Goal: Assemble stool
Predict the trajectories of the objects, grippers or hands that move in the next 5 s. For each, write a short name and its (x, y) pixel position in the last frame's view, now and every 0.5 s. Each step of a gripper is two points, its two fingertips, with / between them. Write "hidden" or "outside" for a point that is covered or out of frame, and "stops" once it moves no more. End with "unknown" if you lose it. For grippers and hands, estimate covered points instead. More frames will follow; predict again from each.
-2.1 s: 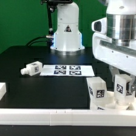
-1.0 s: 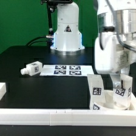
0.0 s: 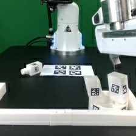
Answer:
white tagged stool leg: (118, 90) (117, 90) (117, 90) (117, 90) (117, 90) (117, 91) (117, 91) (117, 92) (120, 93) (124, 95) (124, 94)
gripper: (121, 71)/outside (112, 69)/outside (109, 71)/outside (112, 72)/(132, 68) (110, 87)/(124, 80) (112, 87)/(121, 84) (112, 86)/(126, 86) (111, 86)/(125, 88) (122, 85)/(129, 90) (127, 87)/(127, 92) (132, 88)/(132, 93)

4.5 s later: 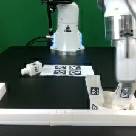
white tagged stool leg: (124, 95) (124, 94) (124, 93) (124, 93) (124, 93) (124, 93) (124, 93) (123, 93) (124, 94) (123, 94) (121, 94)
white tagged stool leg: (95, 91) (95, 91) (94, 92) (94, 92) (94, 92) (94, 92) (94, 92) (94, 92) (98, 93) stops
gripper: (127, 87)/(127, 92) (132, 88)/(132, 93) (126, 75)/outside (120, 75)/outside (116, 76)/outside (124, 80)/outside (121, 88)/(134, 82) (119, 91)/(129, 87) (116, 89)/(130, 89) (117, 88)/(131, 92) (118, 88)/(126, 92)

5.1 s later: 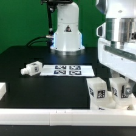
white tagged stool leg: (98, 93) (97, 93) (96, 93) (96, 93) (96, 93) (96, 93) (96, 93) (95, 93) (93, 91) (94, 91) (95, 91)
round white stool seat: (110, 104) (110, 104) (109, 104) (109, 104) (109, 104) (109, 104) (109, 104) (109, 104) (107, 103) (108, 103) (109, 104)
gripper: (118, 88)/(126, 92) (123, 88)/(122, 92) (122, 86)/(122, 93) (118, 76)/(131, 82) (112, 69)/outside (110, 73)/outside (115, 77)/(135, 73) (113, 89)/(130, 84) (116, 88)/(127, 86) (116, 85)/(130, 87) (115, 85)/(128, 89)

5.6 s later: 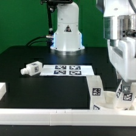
white tagged stool leg: (125, 97) (125, 98) (122, 95) (122, 95) (122, 95) (122, 95) (122, 95) (122, 95) (122, 95) (119, 96) (115, 97)
white tagged stool leg: (96, 91) (98, 89) (93, 91) (93, 91) (93, 91) (93, 91) (93, 91) (93, 91) (93, 91) (93, 88) (95, 86)
round white stool seat: (110, 104) (109, 102) (107, 103) stops
gripper: (122, 87)/(125, 91) (129, 87)/(125, 91) (127, 84)/(127, 90) (121, 74)/outside (115, 73)/outside (111, 75)/outside (119, 81)/outside (123, 89)/(131, 81) (116, 94)/(121, 86) (115, 91)/(121, 88) (106, 92)/(120, 92)

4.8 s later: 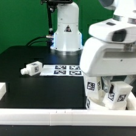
white tagged stool leg: (117, 97) (111, 97) (106, 97) (101, 96) (98, 94) stops
white tagged stool leg: (93, 86) (98, 85) (103, 84) (107, 84) (110, 85) stops
round white stool seat: (106, 102) (108, 103) (109, 104) stops
gripper: (110, 91)/(122, 90) (104, 92)/(118, 93) (101, 90)/(114, 94) (98, 88)/(108, 94) (97, 87)/(102, 92) (86, 72)/(98, 78) (83, 66)/(95, 72) (59, 62)/(75, 66) (59, 63)/(76, 67) (47, 62)/(62, 66) (45, 64)/(59, 68)

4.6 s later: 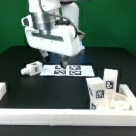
white tagged stool leg: (32, 69) (32, 69) (32, 69) (32, 69) (32, 69) (34, 69) (36, 68) (40, 70) (45, 73) (51, 75) (51, 76)
gripper: (48, 62)/(62, 66) (41, 64)/(55, 68) (34, 60)/(47, 64) (28, 59)/(40, 63) (27, 66)/(39, 71) (31, 67)/(37, 70) (31, 67)/(40, 67) (39, 72)/(48, 70) (42, 74)/(50, 70) (55, 77)/(58, 72) (54, 76)/(50, 72)

